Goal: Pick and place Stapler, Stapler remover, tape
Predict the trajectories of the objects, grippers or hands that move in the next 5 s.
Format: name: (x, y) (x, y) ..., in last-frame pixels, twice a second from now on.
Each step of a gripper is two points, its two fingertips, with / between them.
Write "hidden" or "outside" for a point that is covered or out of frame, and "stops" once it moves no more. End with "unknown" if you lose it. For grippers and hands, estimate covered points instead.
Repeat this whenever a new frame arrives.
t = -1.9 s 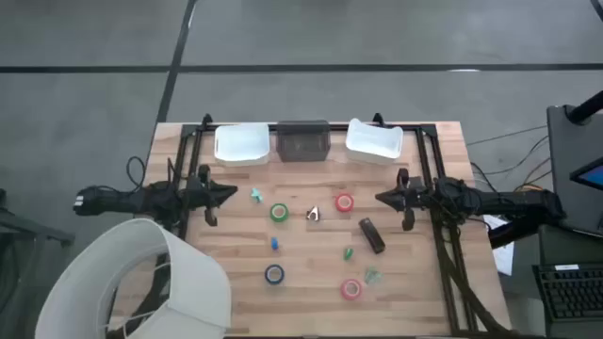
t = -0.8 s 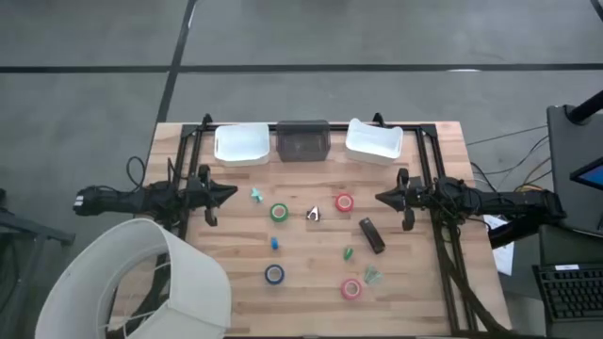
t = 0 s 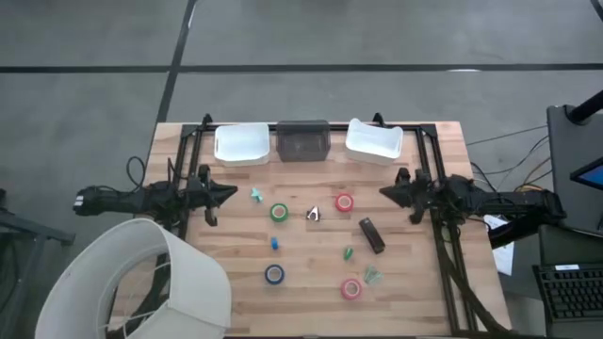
red tape roll: (345, 202) (345, 202) (345, 202) (345, 202) (345, 202) (345, 202) (346, 202) (347, 198) hidden hidden (383, 141)
robot's right gripper: (380, 190)/(380, 190) (391, 173)/(391, 173) (363, 184)/(363, 184) (348, 196)/(352, 196) (343, 196)/(351, 192) (344, 198)/(351, 194) (345, 198)/(350, 195) (347, 196)/(348, 196) (344, 169)/(346, 168) (380, 138)/(381, 138) (390, 141)/(391, 140)

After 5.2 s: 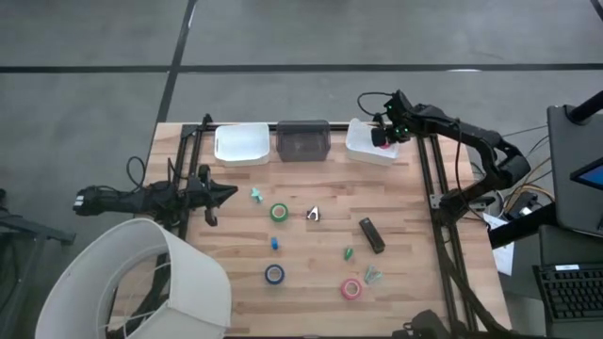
robot's right gripper: (388, 139)/(389, 139) (390, 144)/(392, 144) (388, 144)/(393, 143) (370, 138)/(376, 137) (326, 161)/(330, 159) (289, 193)/(292, 190) (278, 207)/(284, 200) (282, 211)/(286, 205) (287, 212)/(287, 211) (304, 188)/(304, 186) (335, 144)/(336, 143)

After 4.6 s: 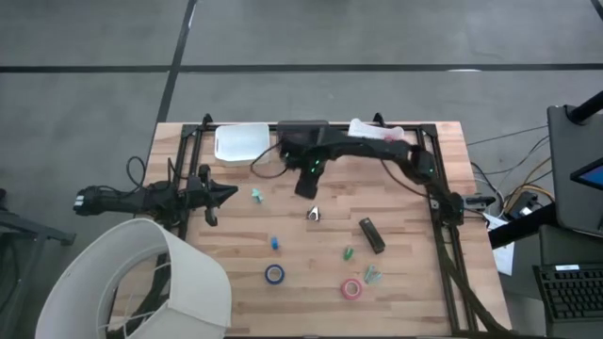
robot's right gripper: (308, 178)/(309, 176) (345, 139)/(347, 138) (383, 138)/(385, 137) (388, 135)/(390, 134) (389, 138)/(391, 136) (390, 139)/(396, 136) (378, 140)/(386, 135) (344, 173)/(349, 166) (334, 208)/(338, 202) (336, 245)/(338, 239) (349, 261)/(349, 254)

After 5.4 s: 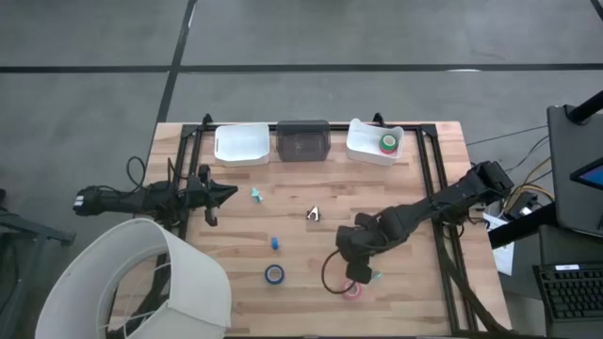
pink tape roll: (351, 289) (351, 289) (351, 289) (351, 289) hidden hidden hidden hidden hidden (367, 140) (367, 141)
robot's right gripper: (350, 260)/(351, 254) (353, 263)/(353, 257) (350, 278)/(350, 266) (356, 293)/(357, 281) (354, 290)/(355, 282) (352, 282)/(352, 280) (350, 260)/(350, 258) (357, 179)/(358, 177) (376, 129)/(378, 129) (371, 140)/(373, 140) (369, 144)/(372, 144)

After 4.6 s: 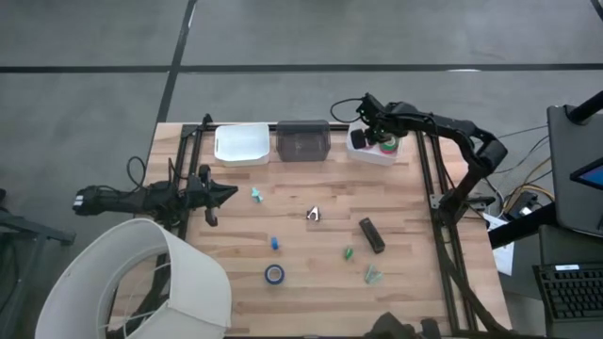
robot's left gripper: (237, 189)/(238, 190) (237, 189)/(238, 190) (238, 189)/(238, 190) (237, 189)/(238, 190) (237, 189)/(238, 190) (238, 189)/(238, 190) (237, 189)/(238, 190) (237, 187)/(237, 189) (234, 183)/(234, 184) (233, 177)/(232, 177) (242, 193)/(242, 193)
robot's right gripper: (370, 141)/(372, 140) (369, 144)/(371, 143) (368, 142)/(371, 141) (364, 139)/(371, 137) (349, 134)/(356, 132) (326, 147)/(330, 144) (306, 166)/(310, 164) (295, 169)/(295, 169) (292, 173)/(292, 173) stops

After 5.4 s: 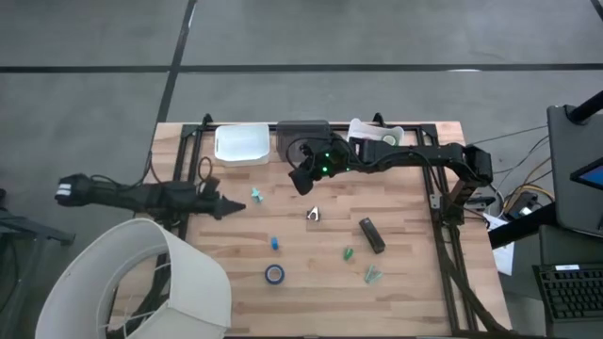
blue tape roll: (274, 274) (274, 274) (274, 274) (274, 274) (274, 274) (275, 273) (285, 260) (293, 233) (295, 197) (293, 181) (293, 180)
robot's left gripper: (246, 207)/(246, 207) (251, 218)/(251, 218) (264, 231)/(266, 236) (274, 255)/(276, 264) (277, 264)/(279, 274) (277, 267)/(278, 270) (285, 254)/(287, 257) (294, 222)/(296, 224) (289, 185)/(291, 187) (286, 172)/(288, 173) (285, 171)/(287, 172)
robot's right gripper: (289, 175)/(289, 175) (290, 179)/(290, 179) (308, 176)/(308, 176) (315, 178)/(315, 178) (317, 179)/(317, 179) (320, 182)/(320, 182) (326, 179)/(326, 179) (337, 172)/(337, 172) (342, 175)/(342, 175) (313, 182)/(317, 177) (297, 183)/(303, 178)

